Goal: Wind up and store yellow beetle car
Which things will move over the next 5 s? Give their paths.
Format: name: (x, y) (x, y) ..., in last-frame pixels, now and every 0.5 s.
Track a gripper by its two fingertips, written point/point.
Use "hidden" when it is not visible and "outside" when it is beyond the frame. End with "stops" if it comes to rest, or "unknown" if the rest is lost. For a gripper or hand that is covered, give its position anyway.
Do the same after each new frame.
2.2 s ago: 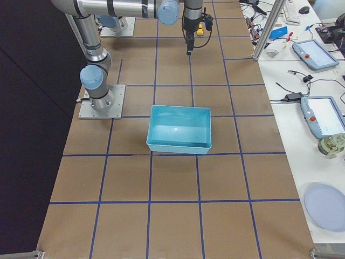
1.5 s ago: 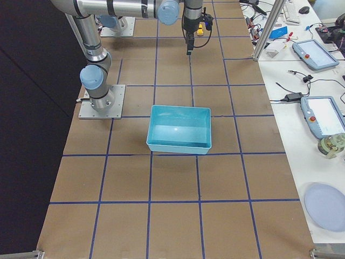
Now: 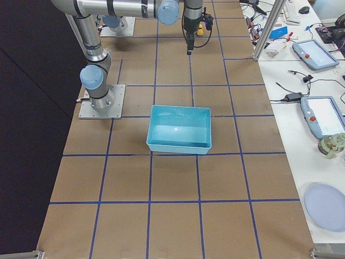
robot's left gripper: (190, 3)/(186, 10) (199, 10)/(189, 13) (201, 16)/(189, 16) (204, 18)/(193, 19) (205, 22)/(194, 23) (203, 25)/(192, 25) (203, 26)/(193, 27) (202, 27)/(192, 28) (203, 29)/(192, 29) (202, 29)/(193, 29) (200, 29)/(194, 29)

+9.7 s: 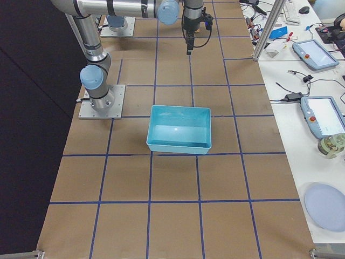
robot's left gripper: (198, 27)/(192, 27) (197, 26)/(192, 26) (197, 26)/(191, 26) (196, 25)/(191, 25) (196, 24)/(191, 24) (195, 23)/(190, 23) (195, 23)/(190, 22) (195, 22)/(189, 22) (195, 22)/(187, 22) (197, 20)/(186, 20) (197, 20)/(186, 20)

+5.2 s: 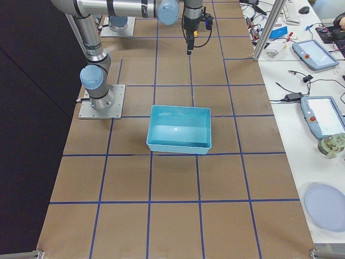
yellow beetle toy car: (195, 32) (195, 38) (196, 44) (197, 51) (198, 58) (199, 66) (201, 74) (201, 76) (201, 78) stops
robot's left gripper: (197, 20)/(186, 19) (197, 19)/(187, 19) (197, 18)/(187, 18) (197, 18)/(187, 18) (197, 18)/(187, 17) (197, 17)/(187, 17) (198, 10)/(189, 13) (195, 4)/(191, 9) outside outside outside
robot's right gripper: (188, 44)/(189, 54) (188, 44)/(189, 54) (188, 44)/(189, 54) (188, 44)/(189, 54) (188, 44)/(189, 54) (188, 44)/(189, 54) (188, 44)/(189, 54) (188, 44)/(189, 54) (188, 43)/(189, 54) (189, 43)/(189, 53) (194, 41)/(195, 52)

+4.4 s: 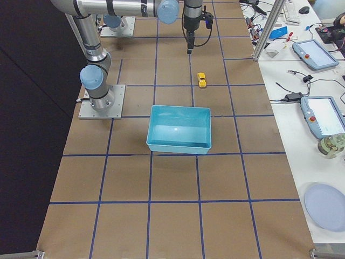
robot's right gripper: (188, 43)/(189, 53) (193, 41)/(194, 52) (194, 40)/(195, 51) (194, 40)/(197, 50) (195, 40)/(204, 49) (197, 41)/(212, 45) (199, 43)/(215, 44) (198, 47)/(214, 48) (201, 51)/(217, 52) (203, 56)/(218, 56) (204, 63)/(218, 62)

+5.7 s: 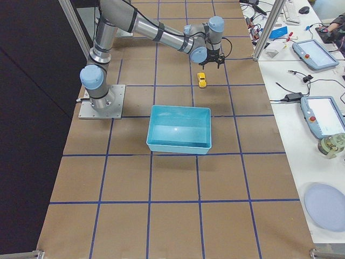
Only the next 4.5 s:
robot's right gripper: (203, 69)/(217, 68) (200, 72)/(213, 71) (198, 74)/(211, 73) (197, 75)/(210, 74) (195, 77)/(208, 76) (196, 77)/(208, 77) (199, 77)/(206, 77) (202, 73)/(209, 71) (200, 67)/(208, 66) (197, 71)/(205, 70)

